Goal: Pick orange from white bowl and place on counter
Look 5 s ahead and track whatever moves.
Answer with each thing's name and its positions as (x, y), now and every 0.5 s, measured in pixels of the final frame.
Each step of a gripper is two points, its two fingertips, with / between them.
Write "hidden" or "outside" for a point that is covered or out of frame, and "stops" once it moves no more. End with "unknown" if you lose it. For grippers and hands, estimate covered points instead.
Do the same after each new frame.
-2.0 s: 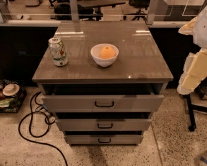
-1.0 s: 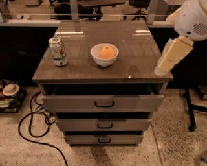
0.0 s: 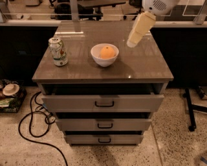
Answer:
robot gripper: (131, 45)/(138, 15) (124, 37)/(129, 11) (119, 35)/(123, 11) (116, 35)/(120, 12) (116, 34)/(119, 12) (116, 33)/(119, 11) (115, 32)/(117, 11) (111, 34)/(113, 14) (110, 36)/(111, 16) (111, 38)/(112, 18) (113, 41)/(114, 20)

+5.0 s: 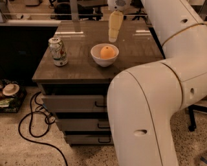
robot gripper: (113, 41)/(114, 20) (112, 44)/(113, 23) (112, 47)/(113, 26) (107, 51)/(108, 31) (106, 50)/(107, 34) (105, 49)/(106, 36) (104, 49)/(105, 37) (104, 51)/(105, 38) (105, 53)/(106, 39) (106, 54)/(107, 40) (106, 55)/(107, 41)

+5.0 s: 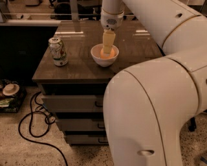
orange: (107, 53) (107, 53) (107, 53) (107, 53) (107, 53) (107, 53) (107, 53) (107, 53) (107, 53) (107, 54) (107, 47)
robot gripper: (106, 55)/(107, 41) (107, 56)/(108, 42) (107, 57)/(108, 44) (108, 56)/(109, 46) (107, 56)/(108, 46) (107, 58)/(108, 47) (107, 60)/(108, 49) (107, 60)/(108, 49) (106, 60)/(107, 49) (106, 60)/(107, 50) (107, 53)/(108, 42)

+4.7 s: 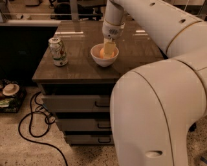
orange: (107, 54) (107, 43) (112, 35) (120, 30) (131, 28) (135, 34) (139, 40) (138, 45) (134, 49) (132, 50) (131, 51)
robot gripper: (106, 60)/(107, 50) (108, 49)/(109, 39) (112, 41)/(113, 31) (119, 36)/(120, 26) (130, 34)/(131, 24) (134, 39)/(135, 29) (138, 45)/(139, 35) (137, 49)/(138, 40) (133, 53)/(134, 45) (131, 54)/(132, 46) (130, 55)/(131, 47)

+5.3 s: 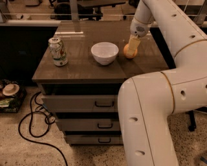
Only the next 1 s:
robot gripper: (129, 55)/(130, 47) (129, 56)/(130, 45) (127, 59)/(130, 41)

